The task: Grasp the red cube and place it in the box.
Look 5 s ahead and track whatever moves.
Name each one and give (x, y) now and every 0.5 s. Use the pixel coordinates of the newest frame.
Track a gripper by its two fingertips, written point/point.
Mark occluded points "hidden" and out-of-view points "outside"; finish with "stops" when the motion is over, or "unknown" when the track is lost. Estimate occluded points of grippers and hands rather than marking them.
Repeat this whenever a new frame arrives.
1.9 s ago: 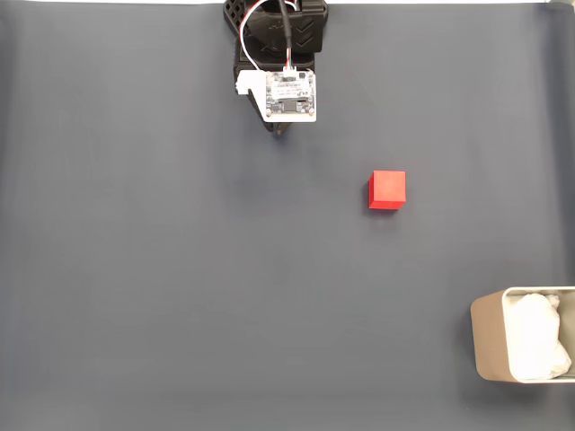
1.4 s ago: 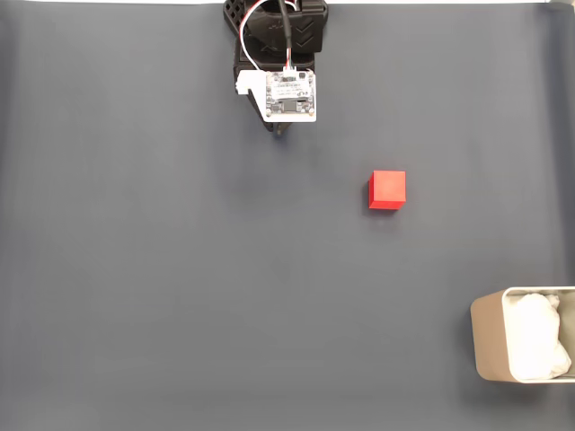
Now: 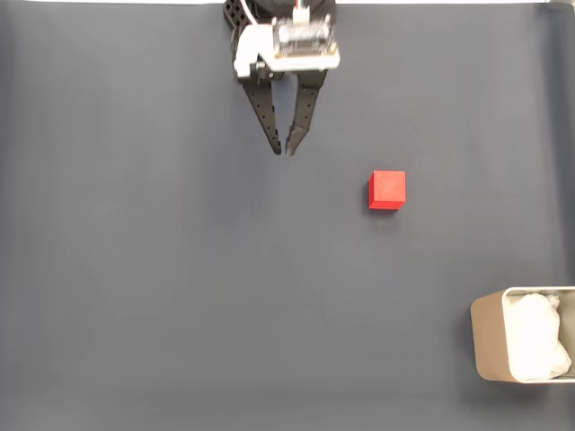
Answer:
gripper: (323, 154)/(323, 154) (335, 157)/(335, 157) (336, 165)/(336, 165) (351, 171)/(351, 171) (399, 155)/(405, 152) (403, 142)/(431, 124) (396, 148)/(441, 117) (393, 154)/(447, 118) (392, 164)/(450, 126) (389, 179)/(449, 141) (386, 183)/(446, 146)

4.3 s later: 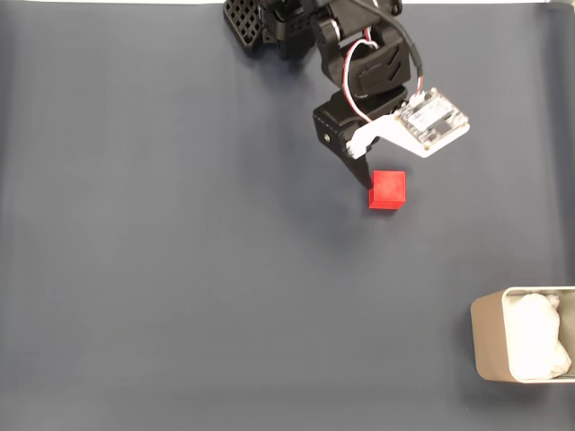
red cube: (387, 189) (387, 189) (387, 189) (389, 189) (396, 188) (399, 186) (400, 186) (400, 186) (400, 185) (401, 180) (423, 178)
gripper: (390, 175)/(450, 138) (387, 182)/(447, 144) (385, 185)/(444, 148) (387, 185)/(444, 147) (394, 185)/(451, 147) (404, 188)/(463, 147) (403, 187)/(457, 147) (403, 189)/(438, 161) (402, 187)/(419, 173) (402, 181)/(419, 166) (430, 182)/(450, 165)

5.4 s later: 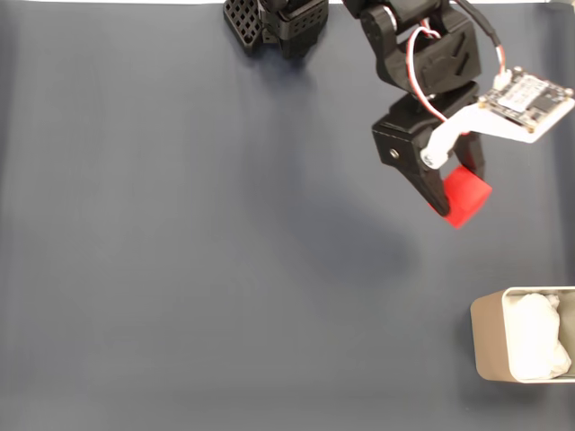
red cube: (460, 197) (499, 235) (538, 273) (566, 304) (573, 321) (573, 323) (573, 322) (569, 323) (557, 323) (522, 331) (522, 339)
gripper: (468, 203)/(491, 185) (509, 243)/(534, 226) (542, 284)/(569, 266) outside outside outside outside outside outside outside outside

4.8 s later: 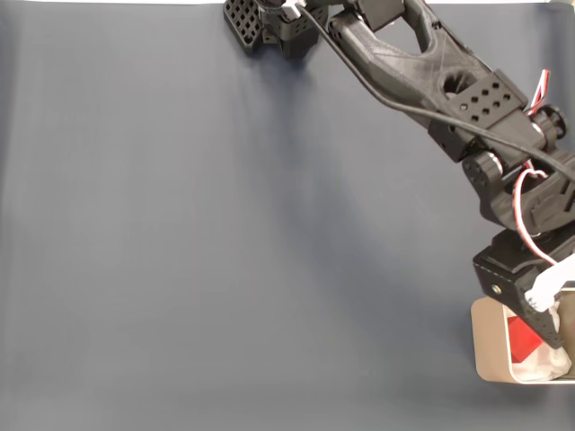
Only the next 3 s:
gripper: outside outside outside (407, 339)/(407, 339) (334, 202)/(335, 202) (312, 156)/(312, 156) (301, 120)/(301, 120)

